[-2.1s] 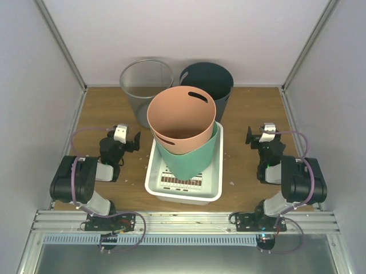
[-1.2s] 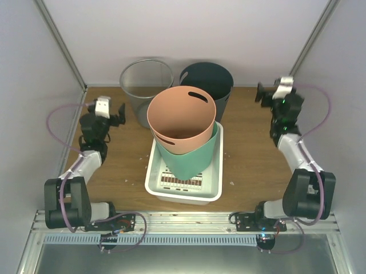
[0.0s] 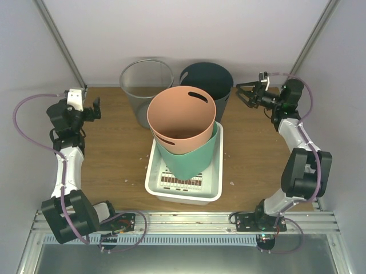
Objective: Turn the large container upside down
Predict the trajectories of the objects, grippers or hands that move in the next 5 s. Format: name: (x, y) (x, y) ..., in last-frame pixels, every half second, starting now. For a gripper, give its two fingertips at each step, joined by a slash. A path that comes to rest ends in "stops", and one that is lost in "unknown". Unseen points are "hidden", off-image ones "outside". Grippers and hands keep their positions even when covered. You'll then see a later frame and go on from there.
dark gray bin: (206, 92) (206, 92) (206, 92) (206, 92) (205, 92) (206, 92) (207, 92) (207, 92) (216, 83) (234, 73) (242, 80)
robot's right gripper: (237, 86)/(236, 93) (232, 88)/(230, 96) (229, 84)/(226, 93) (227, 80)/(224, 89) (224, 81)/(222, 88) (224, 82)/(224, 89) (225, 85)/(225, 89) (226, 85)/(226, 89) (234, 70)/(235, 73) (244, 70)/(248, 71) (243, 79)/(248, 78)

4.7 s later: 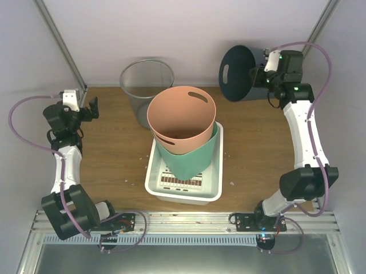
dark gray bin: (247, 74) (237, 86) (230, 92) (228, 87) (228, 88) (233, 87) (241, 87) (243, 90) (245, 86) (248, 86) (252, 89)
robot's left gripper: (73, 98)/(95, 98) (74, 96)/(96, 97) (75, 95)/(97, 96) (74, 94)/(96, 94) (73, 92)/(95, 92) (72, 92)/(94, 92) (71, 90)/(94, 91) (71, 91)/(94, 91) (70, 88)/(93, 89) stops
robot's right gripper: (250, 71)/(255, 71) (243, 82)/(247, 81) (248, 81)/(249, 81) (242, 78)/(242, 78) (235, 82)/(235, 82) (227, 91)/(230, 90) (228, 106)/(233, 106) (222, 109)/(228, 109) (219, 100)/(223, 100) (219, 99)/(223, 98) (222, 99)/(226, 98)

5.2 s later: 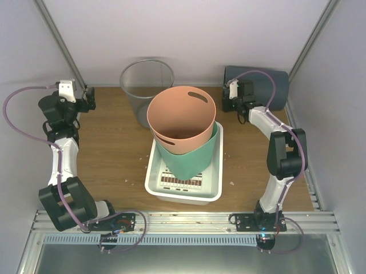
dark gray bin: (254, 88) (264, 84) (271, 84) (276, 85) stops
robot's left gripper: (69, 88)/(92, 89) (69, 88)/(93, 89) (70, 89)/(93, 90) (72, 91)/(95, 92) (73, 91)/(95, 92) (71, 86)/(94, 87) (75, 54)/(98, 72) (125, 85)/(135, 113) (151, 97)/(155, 128) (167, 103)/(168, 133) (169, 105)/(168, 133)
robot's right gripper: (224, 100)/(228, 100) (232, 102)/(236, 100) (240, 112)/(243, 110) (248, 116)/(251, 114) (247, 120)/(256, 112) (247, 123)/(257, 115) (246, 99)/(261, 96) (238, 70)/(247, 70) (217, 75)/(216, 75) (207, 83)/(206, 83) (201, 92)/(202, 92)

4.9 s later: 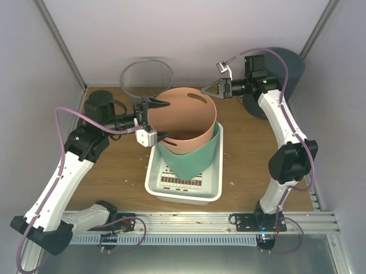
salmon pink bin: (183, 126) (183, 126) (183, 126) (184, 121) (183, 113) (178, 121) (174, 130) stops
green bin: (186, 144) (186, 145) (187, 145) (191, 138) (184, 134) (177, 140) (175, 147) stops
white plastic basket: (184, 162) (184, 162) (184, 162) (190, 159) (181, 155) (175, 153) stops
robot's left gripper: (169, 104)/(169, 133) (167, 114)/(164, 143) (169, 121)/(164, 147) (166, 111)/(163, 137) (145, 66)/(153, 93) (145, 58)/(156, 89) (154, 60)/(163, 91) (157, 57)/(167, 87) (147, 73)/(157, 104) (142, 66)/(156, 96) (141, 78)/(154, 110)
robot's right gripper: (201, 91)/(202, 92) (201, 94)/(201, 94) (202, 102)/(201, 101) (208, 112)/(207, 110) (208, 109)/(205, 108) (204, 107)/(205, 113) (212, 101)/(211, 109) (211, 128)/(211, 138) (200, 130)/(201, 141) (186, 128)/(186, 139) (186, 127)/(186, 132)

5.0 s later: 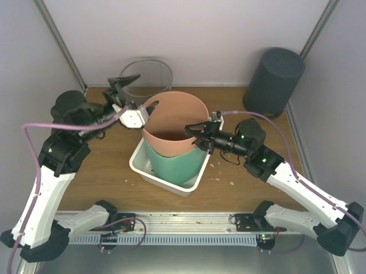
salmon pink bin: (175, 128) (174, 124) (183, 120) (188, 117) (190, 115) (190, 113) (193, 101) (207, 71) (248, 39) (297, 49) (325, 77)
green bin: (176, 147) (184, 143) (193, 139) (195, 137) (197, 136) (198, 134) (199, 132) (202, 129) stops
white plastic basket: (175, 153) (187, 154) (194, 155) (196, 155) stops
robot's left gripper: (140, 75)/(154, 106) (160, 122)/(159, 153) (175, 150)/(165, 180) (186, 161)/(175, 188) (183, 140)/(181, 167) (187, 141)/(185, 167) (191, 139)/(189, 165) (194, 135)/(193, 161) (198, 119)/(199, 147) (196, 114)/(198, 143) (199, 106)/(202, 134)
robot's right gripper: (186, 127)/(186, 132) (182, 115)/(183, 118) (192, 114)/(192, 116) (199, 109)/(198, 111) (200, 109)/(199, 111) (201, 107)/(200, 109) (201, 99)/(200, 101) (218, 72)/(216, 73) (251, 45)/(251, 44) (266, 46)/(271, 46) (269, 62)/(275, 63)

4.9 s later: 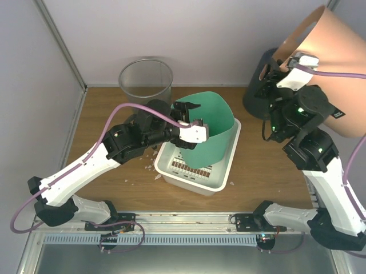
salmon pink bin: (326, 73) (316, 101) (319, 131) (306, 139) (304, 132) (304, 129) (304, 127) (299, 123) (296, 120) (295, 118) (292, 115)
green bin: (202, 128) (202, 128) (202, 128) (203, 128) (204, 128) (204, 128) (203, 128) (198, 126) (193, 124) stops
white plastic basket: (197, 154) (197, 154) (197, 154) (197, 154) (197, 154) (197, 154) (196, 153) (193, 150) (190, 148) stops
robot's left gripper: (199, 106)/(202, 134) (199, 104)/(202, 132) (197, 99)/(199, 127) (194, 96)/(198, 124) (186, 87)/(191, 115) (184, 85)/(189, 113) (184, 85)/(188, 112) (182, 85)/(186, 112) (173, 84)/(179, 111) stops
robot's right gripper: (271, 60)/(277, 61) (259, 92)/(264, 93) (268, 120)/(273, 121) (259, 137)/(263, 137) (258, 140)/(262, 140) (253, 142)/(262, 141) (248, 142)/(261, 140) (241, 137)/(255, 135) (238, 136)/(254, 133) (240, 133)/(258, 129) (238, 128)/(255, 124)

